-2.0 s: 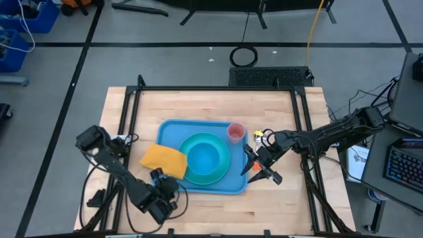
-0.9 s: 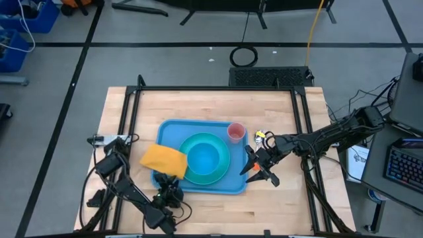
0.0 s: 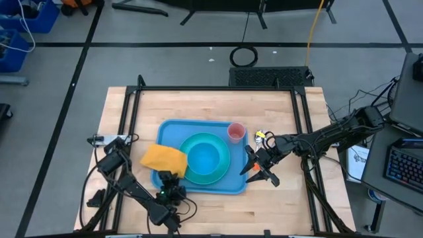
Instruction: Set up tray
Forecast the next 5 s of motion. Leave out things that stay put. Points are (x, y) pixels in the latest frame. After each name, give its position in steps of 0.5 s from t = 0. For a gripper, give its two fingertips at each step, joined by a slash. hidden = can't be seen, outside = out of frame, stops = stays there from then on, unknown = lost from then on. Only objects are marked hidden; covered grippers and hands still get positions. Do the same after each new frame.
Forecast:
yellow cloth napkin: (165, 161) (165, 160) (165, 159) (165, 157) (164, 159) (163, 165) (173, 169) (173, 157) (173, 157) (176, 161) (172, 157)
robot's left gripper: (176, 174)/(178, 178) (178, 173)/(179, 178) (179, 169)/(180, 174) (177, 169)/(177, 169) (173, 172)/(173, 173) (170, 178)/(170, 178) (169, 170)/(169, 170) (165, 152)/(165, 152) (168, 159)/(168, 159) (162, 155)/(163, 155) (156, 154)/(156, 154)

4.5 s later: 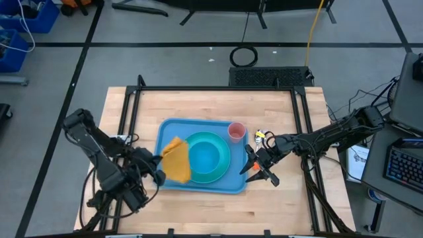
yellow cloth napkin: (176, 161) (172, 157) (169, 153) (167, 151) (165, 150) (163, 150) (163, 150) (163, 150) (163, 150) (166, 153) (167, 157)
robot's left gripper: (162, 155)/(163, 155) (156, 154)/(156, 154) (159, 147)/(159, 147) (162, 141)/(162, 141) (158, 137)/(160, 138) (155, 142)/(160, 145) (166, 159)/(167, 159) (170, 156)/(170, 156) (171, 159)/(171, 159) (171, 164)/(171, 164) (171, 169)/(171, 169)

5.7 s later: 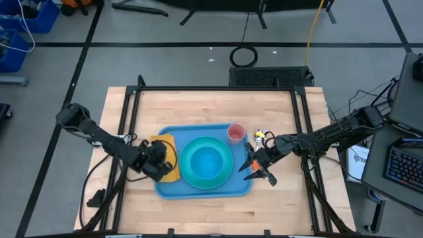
yellow cloth napkin: (165, 158) (166, 158) (170, 160) (170, 160) (170, 160) (170, 160) (174, 159) stops
robot's left gripper: (166, 153)/(167, 154) (163, 151)/(163, 151) (171, 152)/(171, 152) (173, 151)/(173, 151) (174, 156)/(174, 156) (171, 161)/(171, 161) (173, 161)/(173, 161) (175, 161)/(175, 161) (177, 157)/(177, 157) (175, 166)/(175, 166) (174, 166)/(174, 167)
robot's right gripper: (243, 179)/(238, 172) (243, 178)/(238, 171) (243, 178)/(238, 171) (243, 178)/(238, 171) (243, 178)/(238, 171) (243, 178)/(238, 171) (243, 178)/(238, 171) (242, 178)/(238, 171) (242, 178)/(238, 171) (239, 172)/(236, 165) (235, 160)/(235, 153)

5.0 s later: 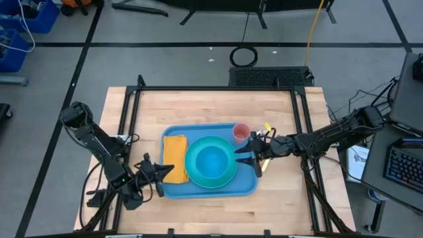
robot's left gripper: (174, 166)/(174, 167) (176, 162)/(176, 163) (177, 154)/(178, 155) stops
robot's right gripper: (235, 160)/(235, 153) (237, 160)/(237, 153) (240, 152)/(242, 147) (243, 149)/(246, 144) (247, 148)/(251, 143) (253, 151)/(256, 148) (262, 149)/(268, 145) stops

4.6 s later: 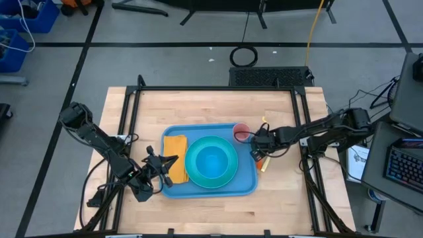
orange-handled fork: (260, 151) (260, 151) (262, 151) (265, 151) (266, 150) (265, 152) (262, 154) (254, 153) (251, 155) (248, 158) (246, 161)
orange-handled spoon: (258, 153) (258, 153) (256, 156) (255, 158) (254, 160) stops
cream-handled knife: (270, 153) (270, 153) (274, 154) (277, 155) (280, 156) stops
robot's left gripper: (178, 156)/(179, 157) (178, 156)/(179, 157) (178, 156)/(179, 157) (178, 156)/(179, 157) (178, 156)/(179, 158) (178, 156)/(179, 158) (178, 156)/(179, 158) (178, 156)/(179, 158) (190, 165)/(190, 167) (200, 144)/(202, 146) (216, 146)/(222, 153)
robot's right gripper: (260, 150)/(266, 146) (259, 150)/(265, 146) (260, 149)/(261, 148) (261, 148)/(262, 148) (264, 146)/(264, 146) (263, 148)/(263, 148) (259, 150)/(259, 150) (243, 151)/(244, 151) (232, 154)/(232, 153) (231, 153)/(231, 152) (234, 164)/(234, 163)

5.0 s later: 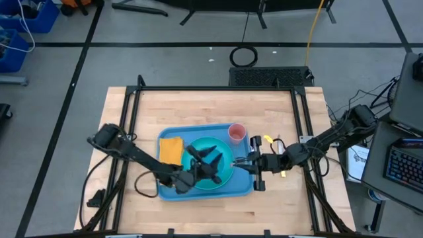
orange-handled fork: (246, 161) (246, 168) (245, 156) (244, 141) (243, 138) (240, 136) (239, 137) (238, 139) (237, 140) (228, 133) (220, 126)
robot's left gripper: (216, 146)/(222, 153) (225, 155)/(231, 163) (226, 152)/(231, 159) (225, 151)/(227, 154) (223, 145)/(228, 150) (225, 144)/(230, 150) (222, 139)/(228, 145) (222, 140)/(223, 141) (222, 142)/(222, 142) (223, 142)/(223, 142) (218, 136)/(218, 136)
robot's right gripper: (234, 164)/(234, 163) (240, 170)/(239, 169) (241, 154)/(241, 154) (240, 143)/(240, 143) (239, 138)/(239, 137) (236, 135)/(236, 135) (233, 136)/(233, 136) (232, 137)/(232, 136) (232, 139)/(232, 139) (229, 147)/(228, 140) (226, 158)/(225, 145)

